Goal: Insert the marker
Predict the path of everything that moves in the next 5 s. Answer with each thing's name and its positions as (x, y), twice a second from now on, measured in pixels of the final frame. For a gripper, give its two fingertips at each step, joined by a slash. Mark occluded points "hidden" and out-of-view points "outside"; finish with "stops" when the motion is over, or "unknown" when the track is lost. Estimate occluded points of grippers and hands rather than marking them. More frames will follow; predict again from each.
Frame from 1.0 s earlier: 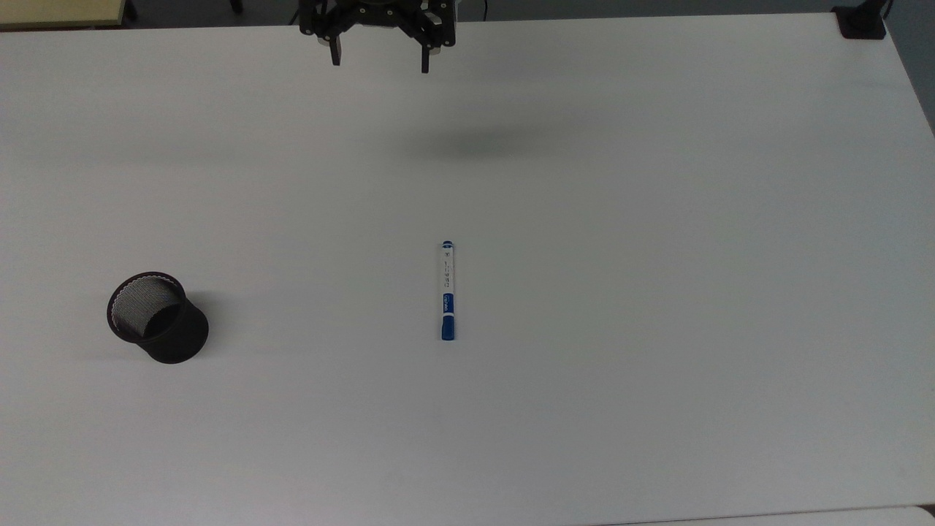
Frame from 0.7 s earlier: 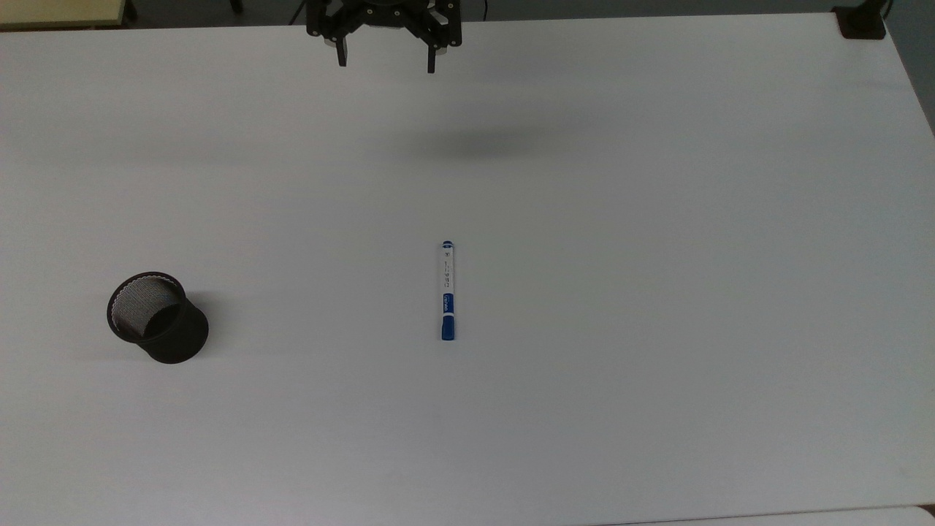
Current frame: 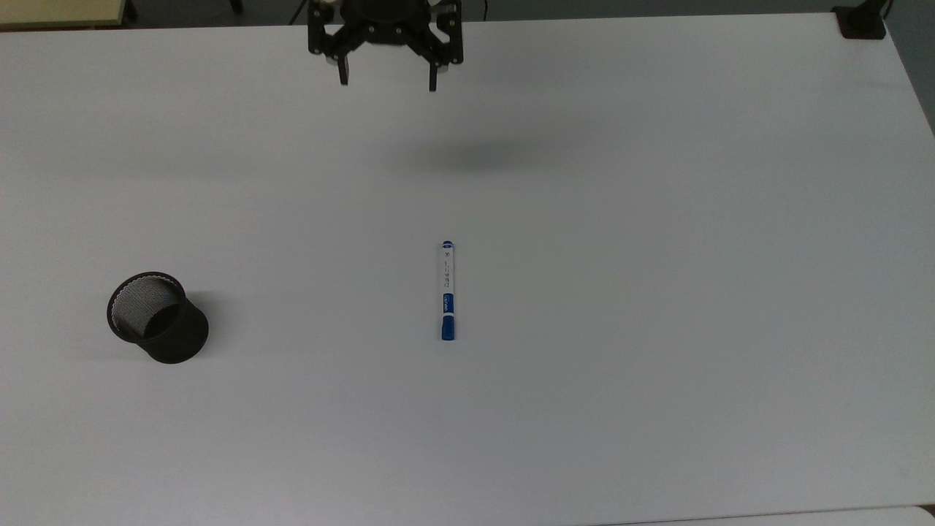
blue and white marker: (449, 291) (449, 291) (449, 291) (449, 291) (442, 292) (425, 300) (324, 304) (154, 306) (112, 314) (111, 317) (137, 321)
gripper: (347, 82)/(427, 87) (361, 171)/(436, 174) (397, 261)/(461, 265) (425, 297)/(469, 300) (422, 313)/(456, 316) (431, 319)/(442, 320) (327, 328)/(340, 331) (139, 319)/(153, 324) (83, 326)/(96, 331) (84, 332)/(97, 338) (89, 326)/(104, 334)

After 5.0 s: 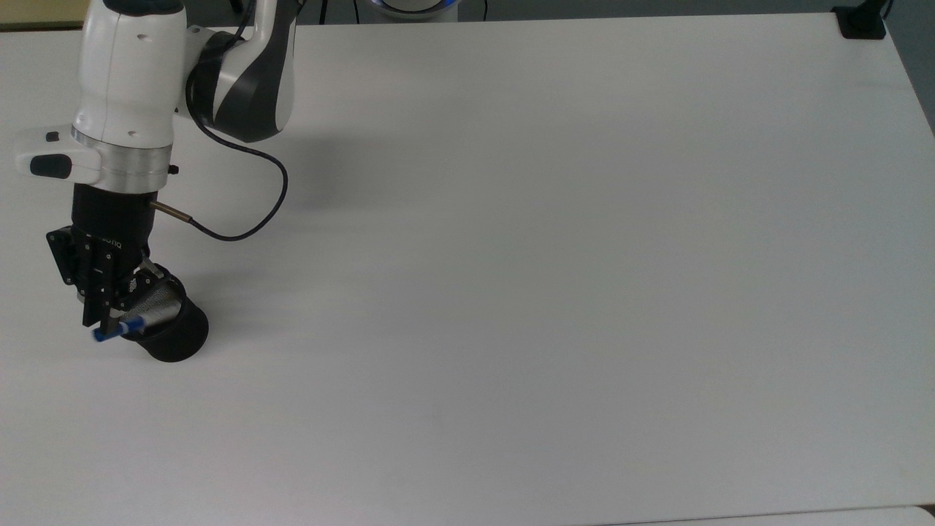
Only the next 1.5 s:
gripper: (89, 327)/(104, 334) (90, 323)/(135, 342) (217, 279)/(296, 301) (336, 129)/(418, 141)

